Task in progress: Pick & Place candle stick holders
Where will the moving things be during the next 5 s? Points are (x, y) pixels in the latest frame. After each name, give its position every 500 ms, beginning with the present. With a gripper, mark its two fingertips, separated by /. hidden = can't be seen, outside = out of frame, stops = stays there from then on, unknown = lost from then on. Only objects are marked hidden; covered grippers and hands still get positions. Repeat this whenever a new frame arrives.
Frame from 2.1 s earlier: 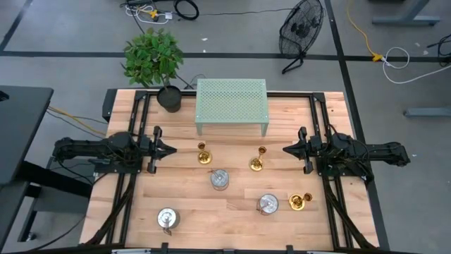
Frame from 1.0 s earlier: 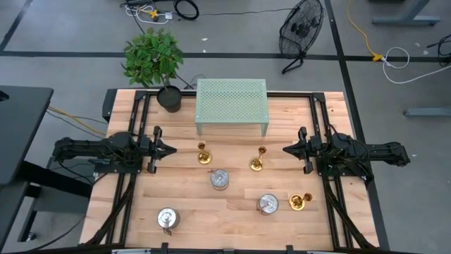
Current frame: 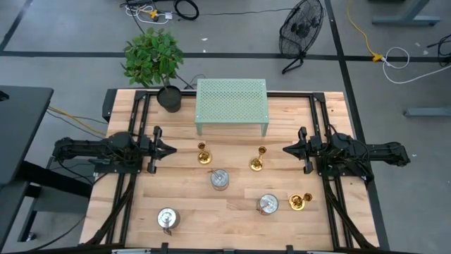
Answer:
robot's left gripper: (176, 150)/(176, 151) (174, 149)/(173, 150) (170, 145)/(170, 147) (167, 141)/(166, 143) (171, 141)/(170, 142) (177, 147)/(176, 148) (178, 155)/(177, 157) (175, 158)/(174, 160) (178, 157)/(177, 158) (181, 157)/(180, 158) (182, 158)/(181, 159)

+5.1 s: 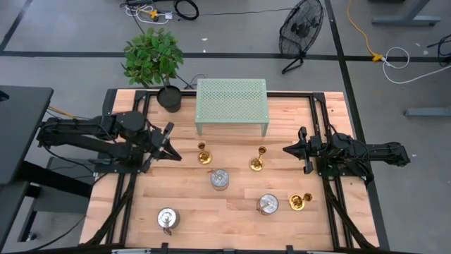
robot's left gripper: (181, 158)/(180, 160) (178, 178)/(176, 179) (168, 193)/(167, 194) (157, 203)/(156, 204) (144, 213)/(142, 214) (146, 210)/(145, 211) (151, 205)/(143, 211) (154, 202)/(139, 214) (156, 206)/(138, 219) (158, 206)/(139, 219) (161, 201)/(144, 214)

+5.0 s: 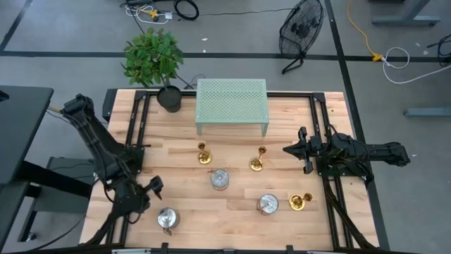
robot's left gripper: (161, 201)/(144, 214) (163, 204)/(146, 217) (166, 206)/(149, 218) (169, 207)/(153, 221) (171, 206)/(155, 220) (172, 211)/(156, 225) stops

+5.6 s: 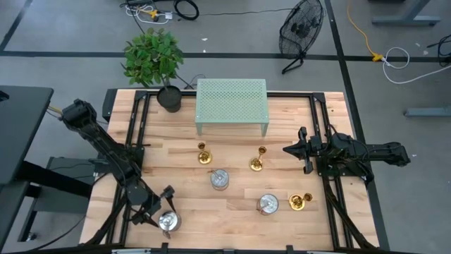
silver and glass candle holder: (170, 222) (170, 222) (170, 222) (171, 222) (171, 223) (171, 223) (171, 224) (173, 224) (184, 216) (194, 197) (205, 176)
robot's left gripper: (174, 214)/(158, 229) (176, 216)/(158, 230) (176, 216)/(159, 230) (177, 216)/(160, 231) (177, 217)/(161, 231) (177, 217)/(161, 231) (177, 218)/(162, 232) (181, 217)/(165, 233) (192, 209)/(177, 225) (200, 194)/(187, 212) (211, 165)/(202, 186)

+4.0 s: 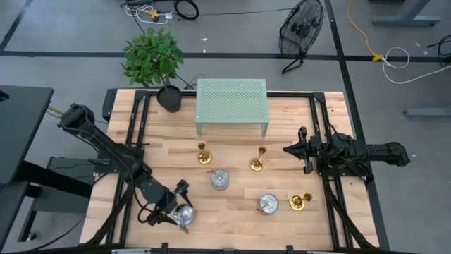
silver and glass candle holder: (184, 216) (194, 197) (205, 176) (211, 141) (208, 110) (207, 95) (211, 87) (212, 82) stops
robot's left gripper: (192, 209)/(177, 225) (200, 194)/(187, 212) (211, 165)/(202, 186) (215, 127)/(213, 148) (206, 94)/(211, 112) (200, 82)/(209, 97) (206, 78)/(216, 91) (206, 71)/(217, 82) stops

